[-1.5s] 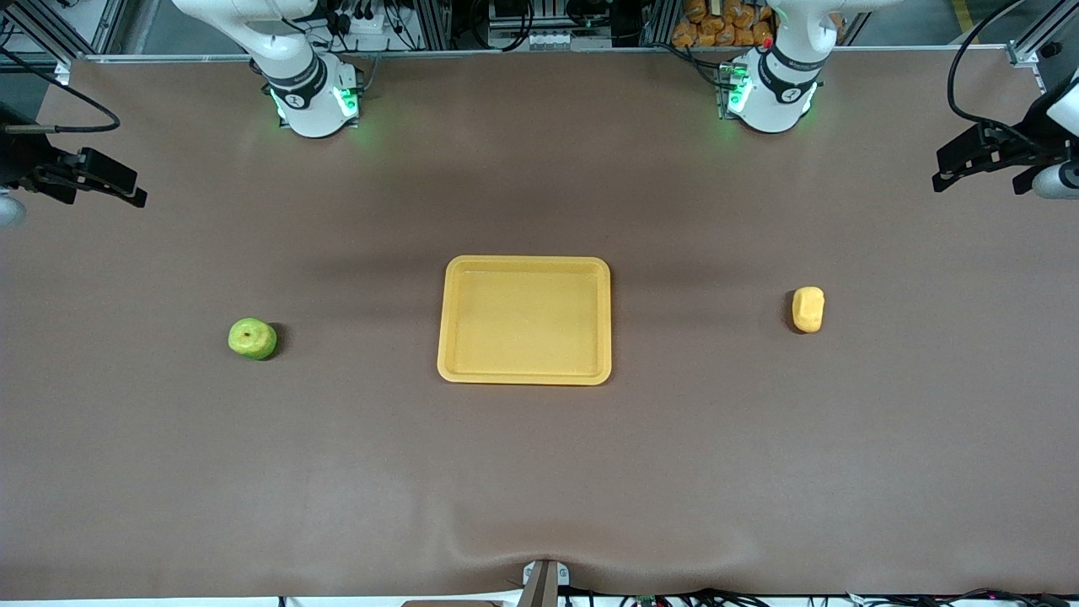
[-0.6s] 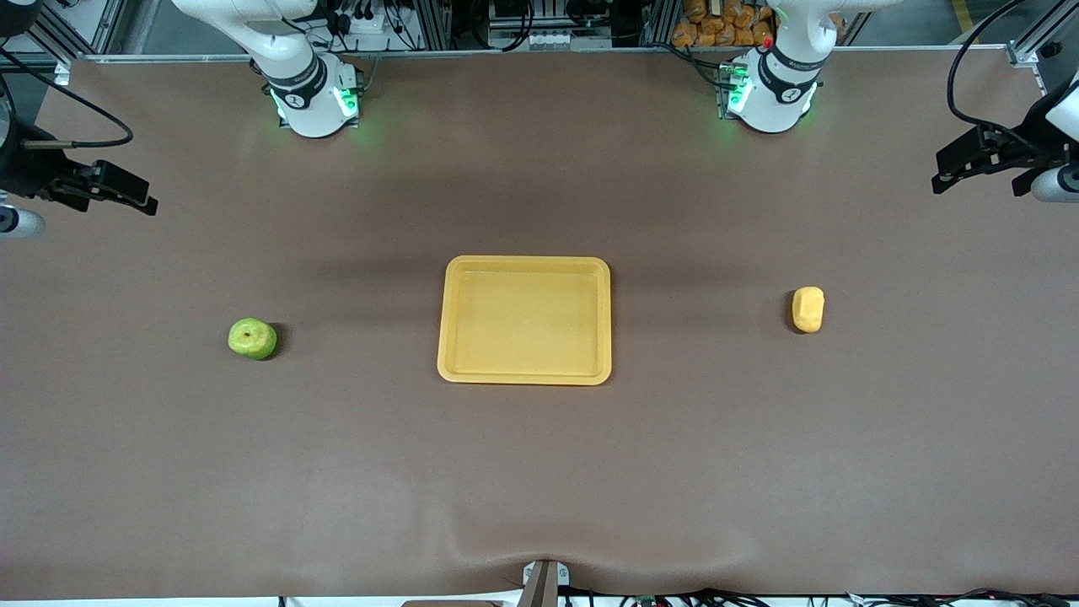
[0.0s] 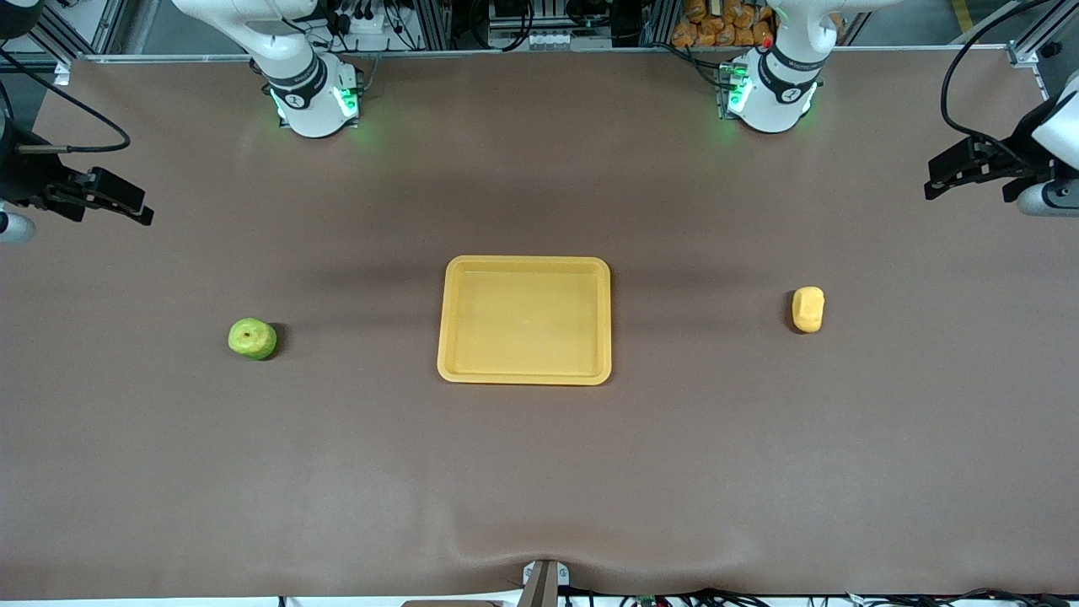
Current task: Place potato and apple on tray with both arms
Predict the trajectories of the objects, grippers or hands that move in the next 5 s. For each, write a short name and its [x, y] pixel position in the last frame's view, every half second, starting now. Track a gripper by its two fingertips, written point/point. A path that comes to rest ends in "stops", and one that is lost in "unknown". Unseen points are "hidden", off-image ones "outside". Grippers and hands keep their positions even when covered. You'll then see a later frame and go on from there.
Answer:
robot's left gripper: [934, 200]/[1009, 201] [912, 220]/[982, 221] [882, 241]/[945, 244] [845, 276]/[901, 279] [817, 302]/[868, 305] [807, 310]/[855, 315] [808, 314]/[855, 320] [800, 311]/[845, 317] [797, 309]/[842, 316] [798, 310]/[835, 315] [803, 312]/[825, 315]
robot's right gripper: [86, 216]/[149, 219] [89, 217]/[151, 220] [90, 217]/[153, 220] [90, 217]/[153, 220] [91, 213]/[153, 216] [103, 209]/[161, 214] [104, 210]/[163, 215] [107, 218]/[165, 223] [140, 265]/[195, 266] [172, 307]/[221, 281] [196, 348]/[225, 307]

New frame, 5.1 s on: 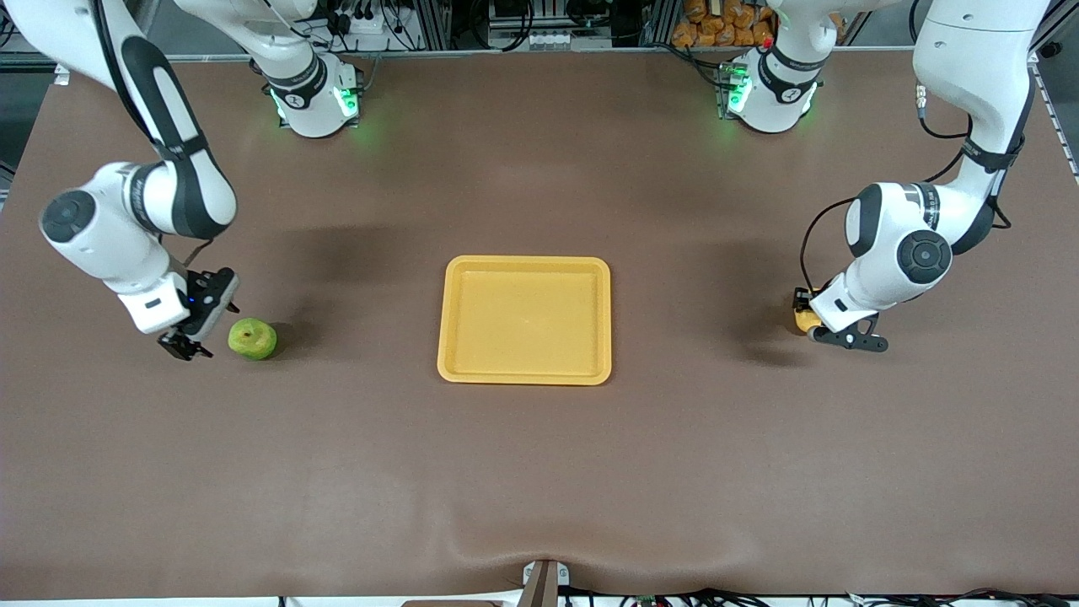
green apple: [253, 339] [254, 341] [255, 344] [253, 341] [289, 333] [354, 326] [420, 319] [448, 314] [472, 315] stops
yellow potato: [809, 314] [813, 327] [786, 338] [724, 338] [671, 333] [633, 328] [595, 324] [587, 323] stops
robot's left gripper: [803, 313]/[826, 317] [808, 328]/[832, 332] [789, 339]/[814, 344] [717, 339]/[742, 343] [634, 326]/[659, 327] [577, 321]/[600, 321] [575, 323]/[597, 323] [574, 323]/[596, 324] [576, 323]/[598, 325] [567, 323]/[607, 324] [593, 347]/[641, 344]
robot's right gripper: [208, 354]/[232, 313] [237, 361]/[254, 321] [245, 364]/[257, 331] [237, 363]/[249, 329] [312, 360]/[318, 324] [373, 350]/[374, 315] [411, 341]/[411, 306] [449, 339]/[452, 303] [463, 335]/[465, 300] [467, 331]/[469, 296] [466, 331]/[468, 289]

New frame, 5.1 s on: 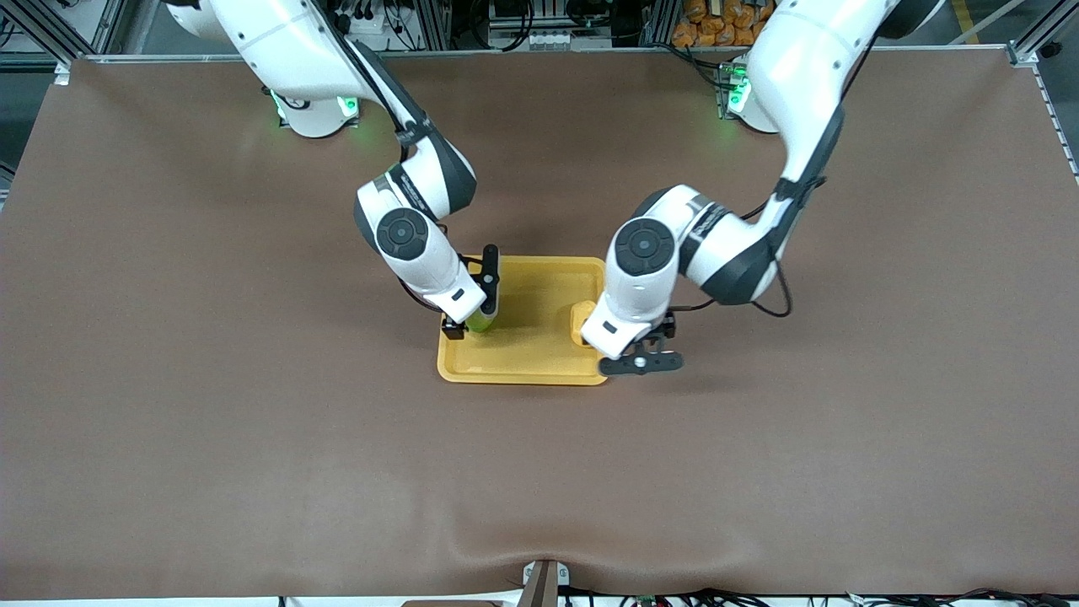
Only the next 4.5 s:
robot's left gripper: [603, 348]/[652, 343] [703, 362]/[761, 353] [826, 340]/[891, 334] [885, 295]/[955, 289] [899, 238]/[970, 234] [896, 182]/[970, 178] [905, 167]/[978, 162] [902, 178]/[975, 173] [909, 174]/[982, 168] [910, 173]/[983, 167]
robot's right gripper: [464, 328]/[466, 285] [391, 338]/[405, 290] [245, 360]/[278, 316] [185, 289]/[234, 250] [85, 225]/[155, 207] [60, 189]/[126, 193] [67, 208]/[130, 216] [88, 206]/[149, 213] [87, 198]/[148, 206] [87, 187]/[148, 195]

